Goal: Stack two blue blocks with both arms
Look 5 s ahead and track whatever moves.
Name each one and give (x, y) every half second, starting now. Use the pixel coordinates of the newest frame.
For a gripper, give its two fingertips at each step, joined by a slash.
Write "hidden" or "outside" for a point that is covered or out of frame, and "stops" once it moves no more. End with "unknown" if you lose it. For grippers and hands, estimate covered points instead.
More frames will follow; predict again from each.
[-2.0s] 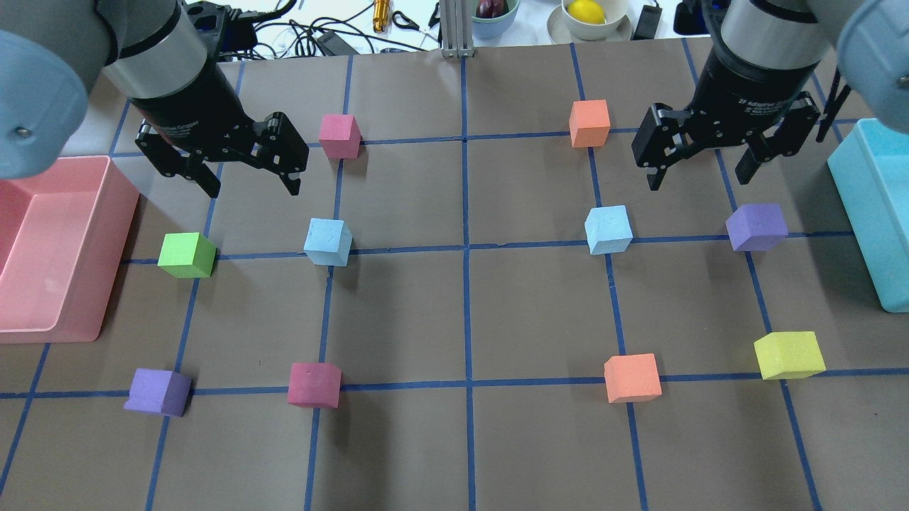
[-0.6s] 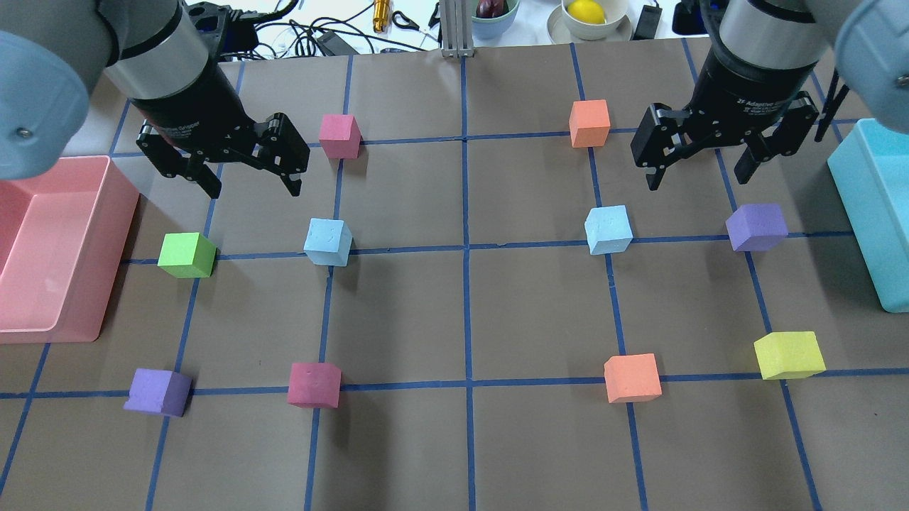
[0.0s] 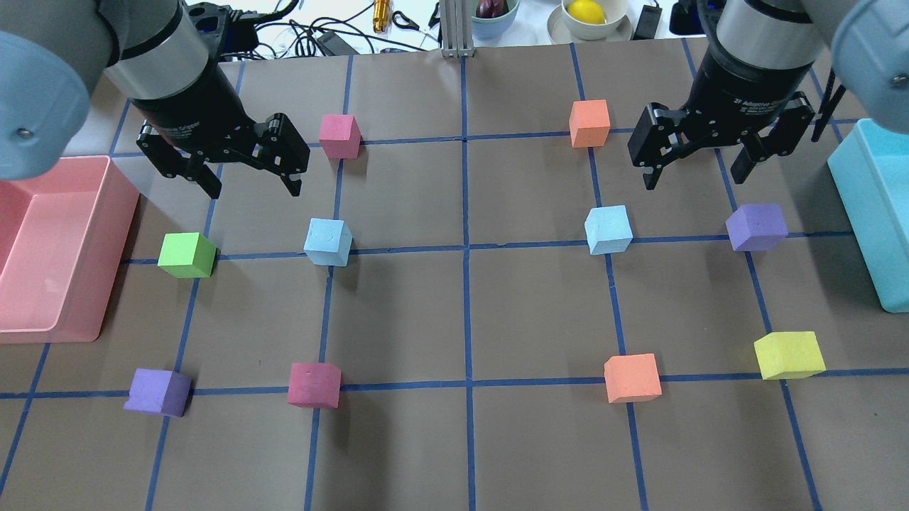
light blue block: (608, 230) (608, 230) (608, 230) (608, 230) (608, 230) (608, 230) (604, 229) (585, 225) (520, 275) (482, 329) (474, 344)
robot's right gripper: (651, 183)/(732, 178) (652, 181)/(733, 176) (628, 165)/(696, 161) (602, 176)/(659, 170) (590, 210)/(640, 205) (587, 225)/(636, 221) (597, 227)/(625, 224) (580, 218)/(610, 218) (502, 263)/(531, 265) (470, 328)/(499, 329) (460, 339)/(490, 341)

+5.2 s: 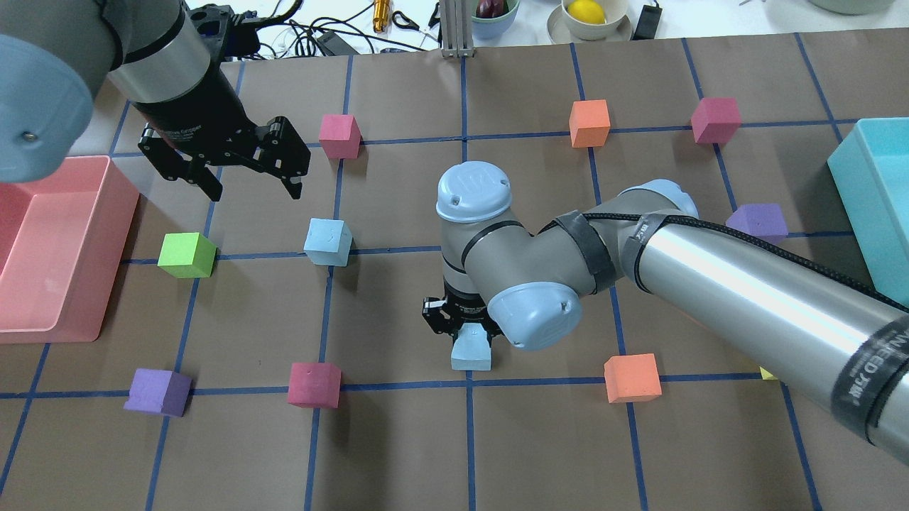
light blue block: (328, 241) (328, 241) (328, 241) (328, 241) (328, 241) (328, 241) (328, 241) (329, 236) (352, 236) (403, 263) (440, 315)
robot's left gripper: (223, 196)/(296, 193) (223, 196)/(296, 193) (223, 197)/(296, 194) (230, 204)/(299, 201) (251, 225)/(310, 222) (282, 237)/(333, 234) (301, 247)/(348, 243) (314, 248)/(345, 246) (335, 238)/(365, 236) (393, 265)/(427, 264) (425, 333)/(460, 331)
robot's right gripper: (460, 341)/(489, 342) (458, 342)/(486, 344) (451, 339)/(486, 341) (440, 315)/(495, 319) (483, 252)/(542, 258) (580, 187)/(646, 187) (648, 169)/(723, 167) (658, 168)/(737, 165) stops

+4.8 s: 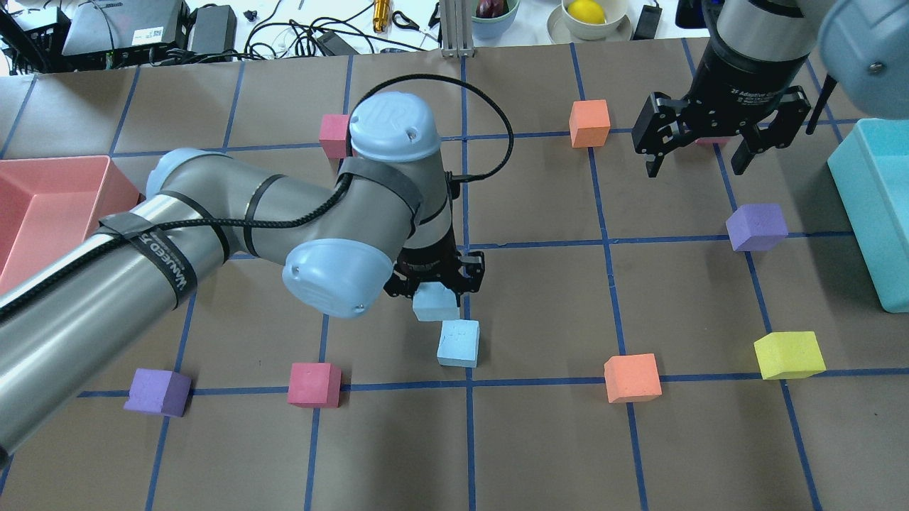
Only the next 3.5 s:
light blue block: (436, 297) (445, 335) (452, 339) (454, 338) stops
robot's left gripper: (419, 301)/(455, 300) (429, 344)/(463, 343) (436, 341)/(470, 342) (437, 339)/(475, 340) (426, 310)/(484, 310) (351, 217)/(421, 209) (239, 172)/(315, 165) (216, 143)/(293, 139)

